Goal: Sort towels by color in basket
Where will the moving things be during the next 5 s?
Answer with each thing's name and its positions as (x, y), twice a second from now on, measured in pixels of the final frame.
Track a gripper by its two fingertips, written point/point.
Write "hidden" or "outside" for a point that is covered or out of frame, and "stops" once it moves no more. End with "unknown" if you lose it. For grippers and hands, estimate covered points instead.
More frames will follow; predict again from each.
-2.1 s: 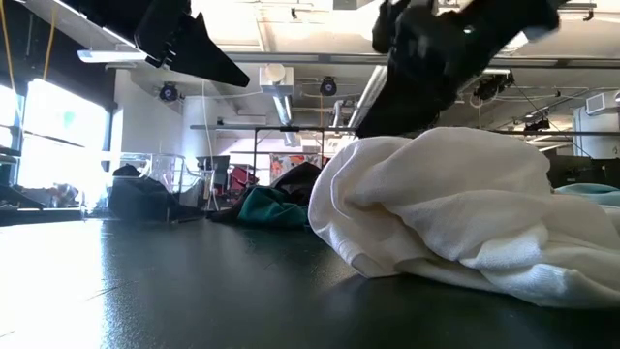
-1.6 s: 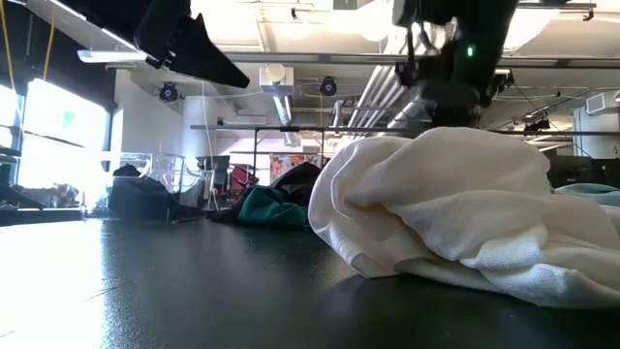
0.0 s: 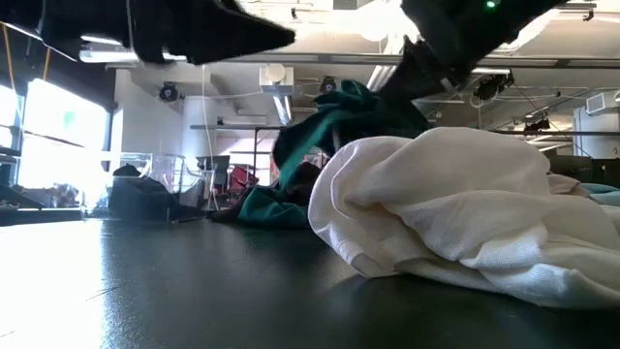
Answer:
dark green towel: (349, 131) (318, 124) (326, 135) (262, 126) (198, 118) (162, 155) (150, 183) (145, 186) stops
left gripper: (293, 42)/(294, 35) (339, 110)/(359, 63) (339, 118)/(342, 107) (270, 118)/(275, 110) (202, 118)/(209, 113) (164, 154)/(172, 152) (150, 169)/(159, 168) (151, 180)/(162, 178) (158, 177)/(174, 177) (163, 143)/(180, 144) (174, 183)/(187, 182)
right gripper: (368, 105)/(375, 109) (341, 86)/(347, 91) (321, 77)/(325, 82) (333, 47)/(340, 61) (346, 18)/(354, 39) (354, 5)/(362, 29) (356, 5)/(363, 29) (355, 7)/(363, 31) (353, 8)/(361, 32) stops

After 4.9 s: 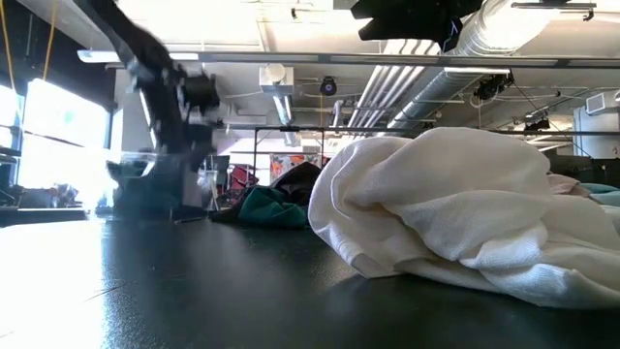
left gripper: (174, 189)/(187, 187) (172, 160)/(185, 163) (183, 167)/(195, 170) (195, 191)/(205, 190) (196, 183)/(204, 182) (191, 179)/(198, 177) (180, 193)/(188, 191) (189, 183)/(197, 181) (198, 173)/(205, 171) (207, 163)/(214, 161) (209, 161)/(216, 159)
right gripper: (351, 12)/(359, 35) (351, 13)/(359, 37) (351, 14)/(359, 38) (351, 15)/(359, 39) (354, 21)/(362, 43) stops

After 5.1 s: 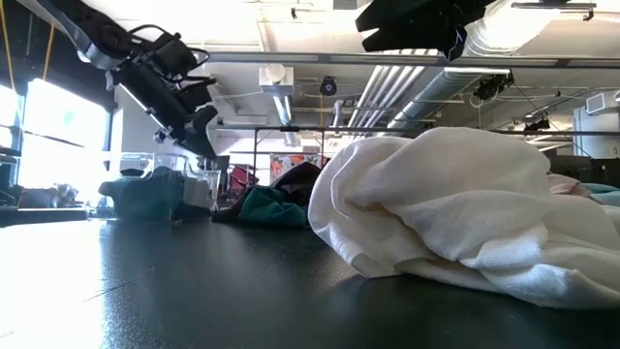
dark green towel: (144, 196) (144, 196) (149, 196) (152, 196) (155, 197) (158, 197) stops
clear plastic bin: (151, 187) (151, 187) (152, 187) (154, 187) (156, 187) (160, 188) stops
left gripper: (209, 161)/(216, 159) (193, 179)/(202, 177) (206, 199)/(213, 196) (208, 184)/(215, 181) (210, 170)/(217, 167) (214, 182)/(221, 179) (217, 194)/(223, 191) (215, 182)/(221, 179) (209, 165)/(215, 162) (207, 173)/(214, 171) (207, 182)/(214, 179)

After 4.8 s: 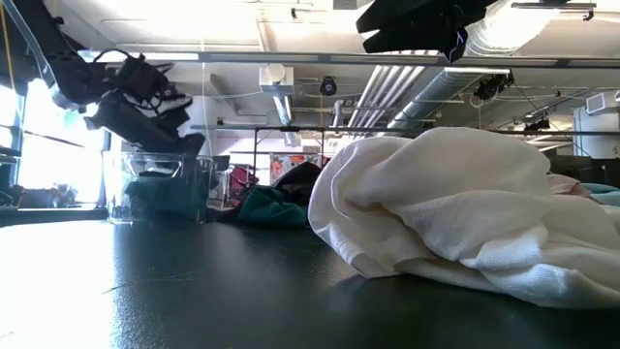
dark green towel: (163, 199) (163, 199) (163, 199) (161, 199) (159, 199) (153, 198) (144, 197) (134, 197) stops
clear plastic bin: (164, 188) (163, 188) (163, 188) (160, 188) (156, 188) (154, 188) (148, 188) (139, 187) stops
left gripper: (206, 178)/(213, 175) (208, 187)/(214, 184) (209, 196)/(216, 193) (207, 195)/(214, 192) (203, 186)/(210, 183) (179, 189)/(187, 186) (165, 186)/(173, 184) (169, 170)/(176, 168) (170, 119)/(176, 113) (167, 57)/(173, 52) (163, 31)/(169, 26)

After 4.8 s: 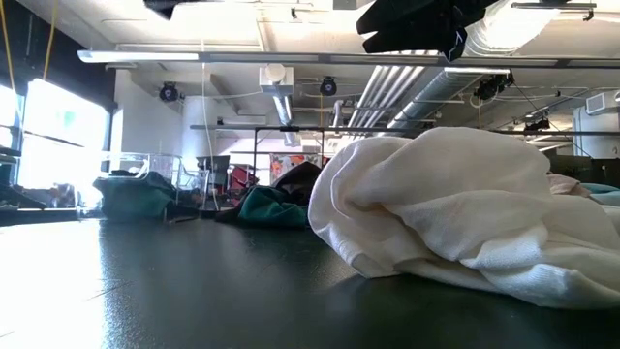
white towel: (469, 217) (469, 217) (469, 217) (463, 224) (515, 149) hidden hidden hidden hidden hidden hidden
left gripper: (166, 19)/(171, 15) (158, 48)/(165, 42) (212, 132)/(219, 125) (292, 196)/(298, 189) (329, 207)/(334, 200) (336, 207)/(341, 200) stops
right gripper: (356, 27)/(364, 47) (386, 31)/(379, 54) (401, 98)/(415, 112) (439, 192)/(463, 201) outside outside outside outside outside outside outside

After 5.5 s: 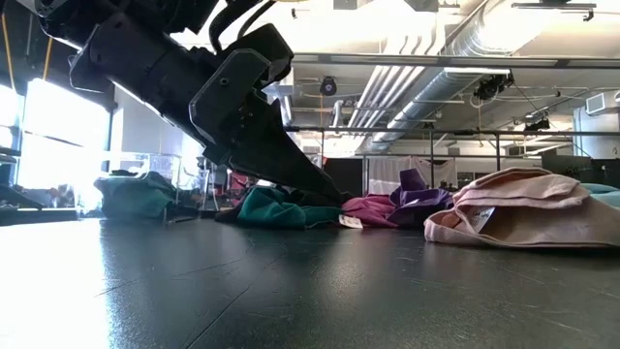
light pink towel: (528, 210) (528, 210) (528, 210) (528, 210) (528, 210) (528, 210) (529, 212) (530, 216) (492, 181) (426, 120) (374, 71)
left gripper: (339, 206)/(343, 199) (339, 206)/(343, 199) (339, 206)/(343, 199) (339, 206)/(343, 199) (339, 206)/(343, 199) (333, 194)/(337, 187) (329, 186)/(333, 179) (329, 186)/(332, 179) (304, 158)/(308, 151) (264, 112)/(268, 104) (232, 75)/(236, 66)

